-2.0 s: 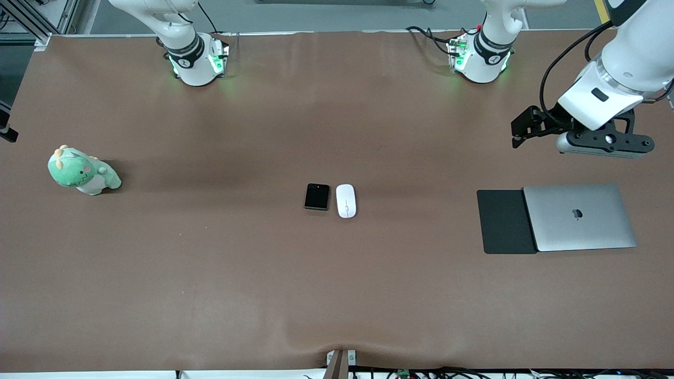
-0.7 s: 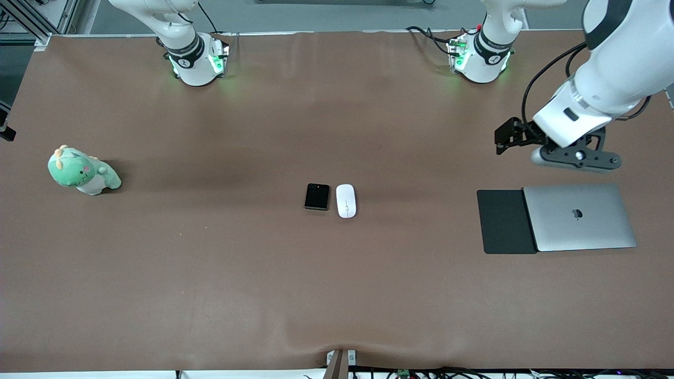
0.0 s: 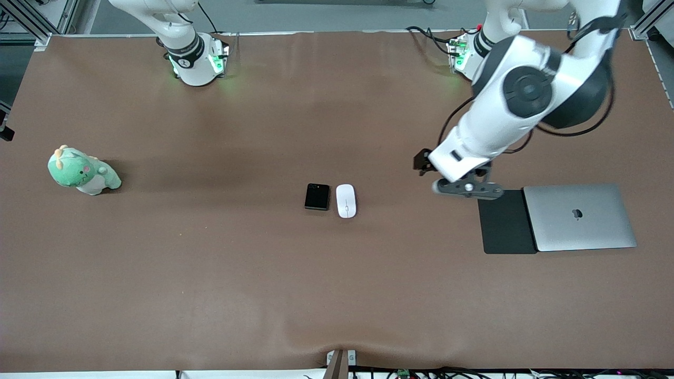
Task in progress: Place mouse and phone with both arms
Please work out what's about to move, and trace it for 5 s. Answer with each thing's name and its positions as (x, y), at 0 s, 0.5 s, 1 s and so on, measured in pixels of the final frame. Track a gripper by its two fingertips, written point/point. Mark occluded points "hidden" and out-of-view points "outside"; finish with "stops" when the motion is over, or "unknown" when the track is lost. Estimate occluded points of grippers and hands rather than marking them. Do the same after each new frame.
robot's left gripper: (422, 173)/(458, 176) (381, 187)/(414, 188) (349, 203)/(379, 204) (340, 209)/(368, 209) (335, 211)/(362, 211) (330, 207)/(357, 207) (331, 206)/(358, 205) (336, 202)/(356, 201) (345, 197)/(362, 195) (378, 203)/(396, 199) (432, 204)/(452, 201)
robot's right gripper: outside/(10, 137) outside/(10, 137) outside/(10, 137) outside/(11, 137) outside/(11, 137) outside/(11, 137) outside/(9, 137) outside/(2, 137) outside outside/(38, 152) (86, 204)/(124, 195)

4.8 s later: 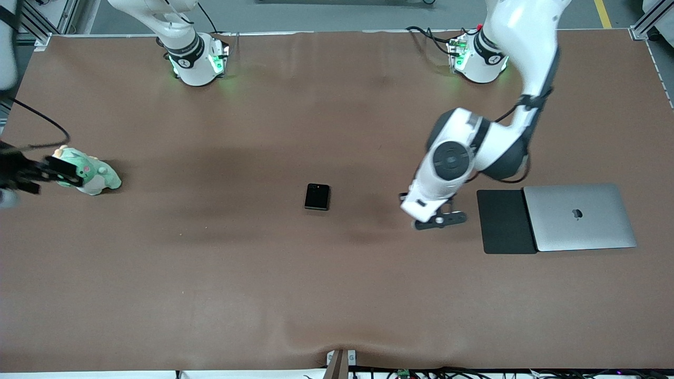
white computer mouse: hidden (468, 204) (491, 212) (506, 218) (502, 223) stops
small black phone: (317, 197) (317, 197) (317, 197) (317, 197) (317, 197) (317, 197) (307, 198) (267, 201) (177, 200) (123, 198) (134, 194)
robot's left gripper: (413, 204)/(432, 201) (460, 208)/(479, 206) (496, 218)/(515, 218) (494, 220)/(513, 221) (493, 224)/(510, 225) (489, 224)/(512, 225) (493, 230)/(522, 231) (500, 224)/(533, 227) (521, 197)/(561, 201) (540, 165)/(585, 169) (514, 139)/(559, 143)
robot's right gripper: (44, 191)/(83, 184) (168, 197)/(203, 190) (254, 200)/(285, 194) (295, 195)/(323, 190) (302, 195)/(328, 192) (304, 197)/(331, 195) (303, 198)/(326, 197) (252, 196)/(278, 197) (152, 197)/(179, 199) (108, 195)/(133, 195) (123, 192)/(145, 192)

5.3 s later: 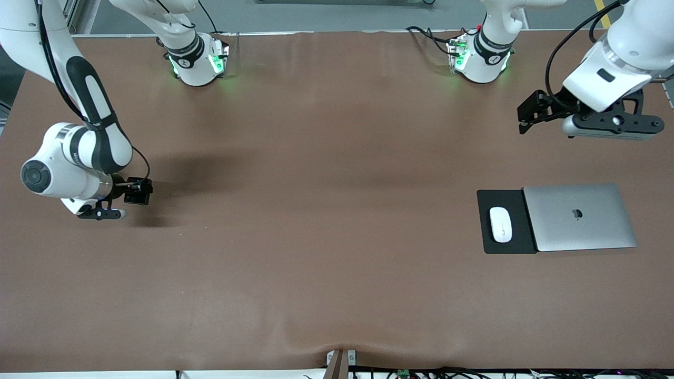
robot's left gripper: (522, 131)/(566, 135) (522, 131)/(566, 134) (523, 135)/(567, 139) (523, 136)/(567, 140) (526, 135)/(571, 139) (532, 133)/(577, 136) (540, 132)/(585, 133) (539, 131)/(584, 133) (537, 133)/(581, 134) stops
robot's right gripper: (127, 190)/(149, 190) (126, 187)/(147, 186) (129, 188)/(150, 186) (132, 188)/(153, 186) (133, 187)/(155, 185) (120, 190)/(147, 187) (79, 196)/(112, 189) (34, 194)/(75, 187) (30, 174)/(75, 165) (24, 175)/(69, 167) (5, 174)/(53, 168)

